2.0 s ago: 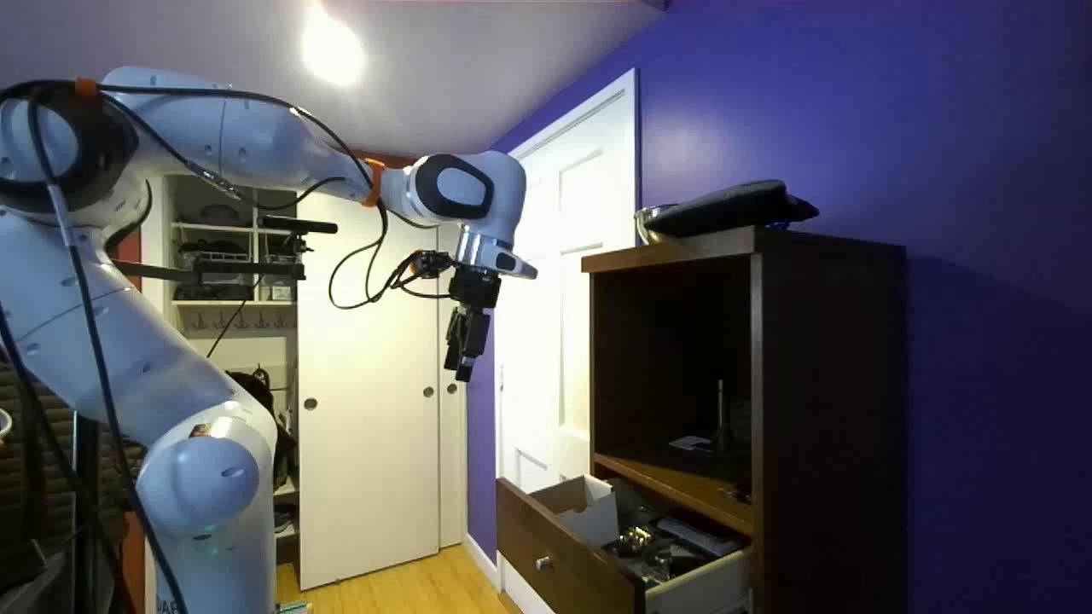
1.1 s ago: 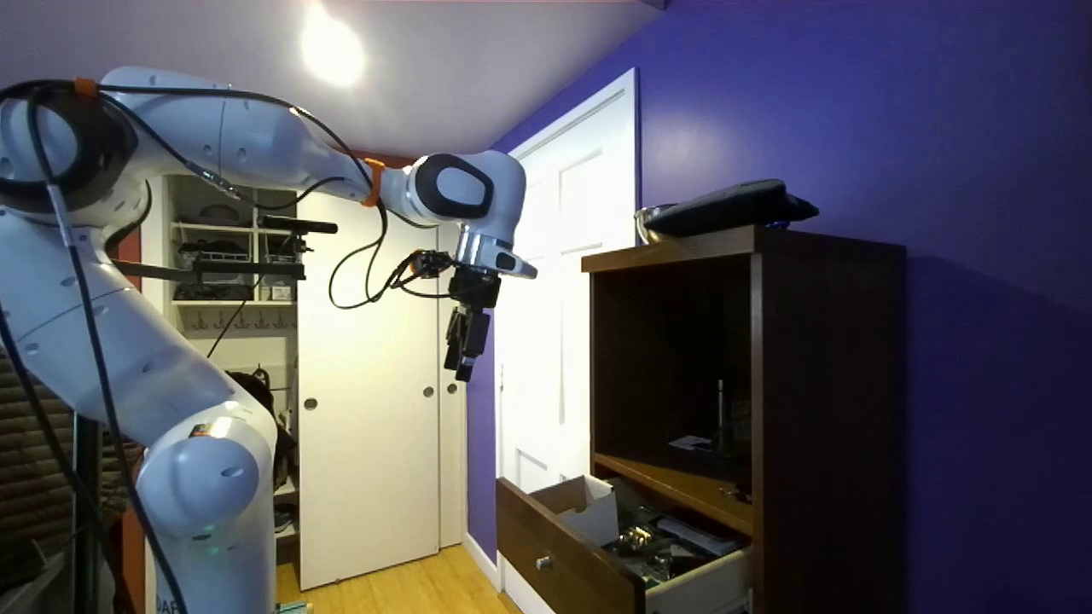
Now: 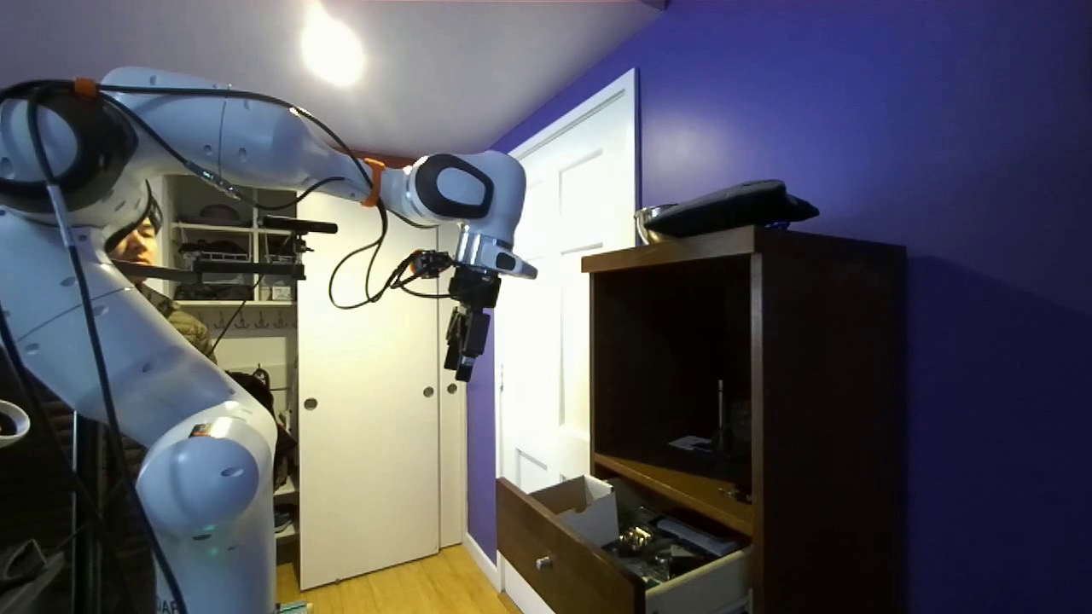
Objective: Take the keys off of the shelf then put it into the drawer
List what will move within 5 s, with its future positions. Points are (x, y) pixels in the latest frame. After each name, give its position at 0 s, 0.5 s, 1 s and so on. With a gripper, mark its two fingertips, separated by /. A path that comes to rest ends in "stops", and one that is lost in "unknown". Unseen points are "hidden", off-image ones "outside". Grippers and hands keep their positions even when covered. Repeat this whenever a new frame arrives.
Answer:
gripper: (463, 380)/(452, 370) (464, 380)/(454, 370) (548, 383)/(533, 374) (644, 420)/(624, 412) (648, 482)/(632, 460) (682, 460)/(667, 438) (703, 465)/(690, 441) (700, 483)/(687, 459) (718, 496)/(709, 475) (727, 496)/(725, 486) (729, 490)/(728, 489)

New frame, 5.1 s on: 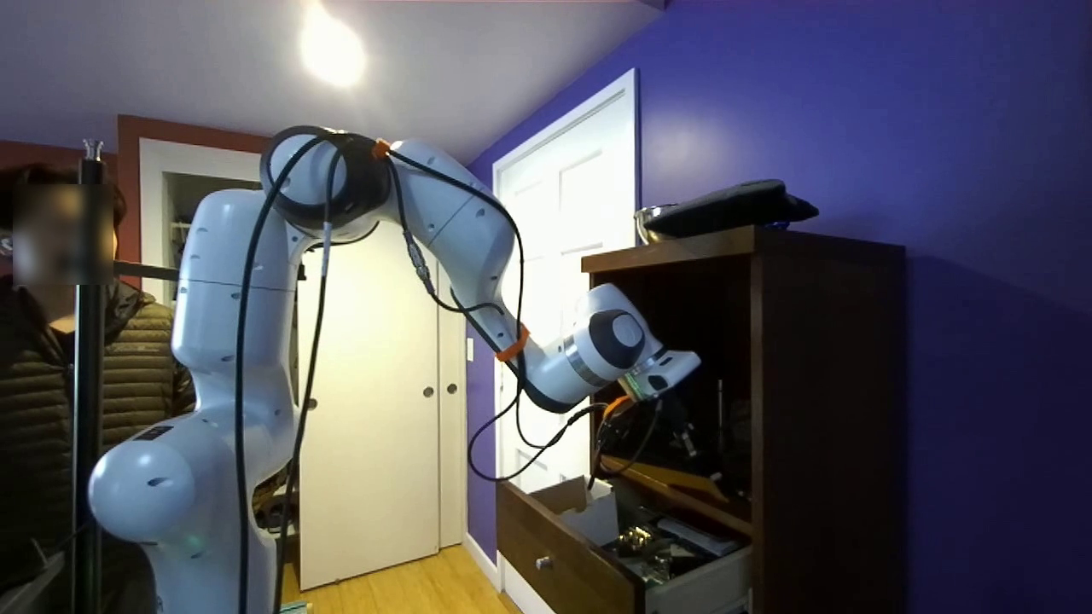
keys with black fob: (732, 491) (699, 481) (664, 488) (627, 501) (648, 519) (666, 539) (695, 539) (698, 545) (692, 553) (687, 559) (686, 559)
gripper: (727, 489)/(727, 488) (676, 480)/(675, 479) (641, 466)/(641, 466) (618, 468)/(617, 467) (644, 498)/(644, 497) (679, 517)/(679, 516) (698, 516)/(698, 515) (704, 538)/(704, 537) (704, 553)/(707, 537) (653, 545)/(656, 511) (627, 473)/(620, 442)

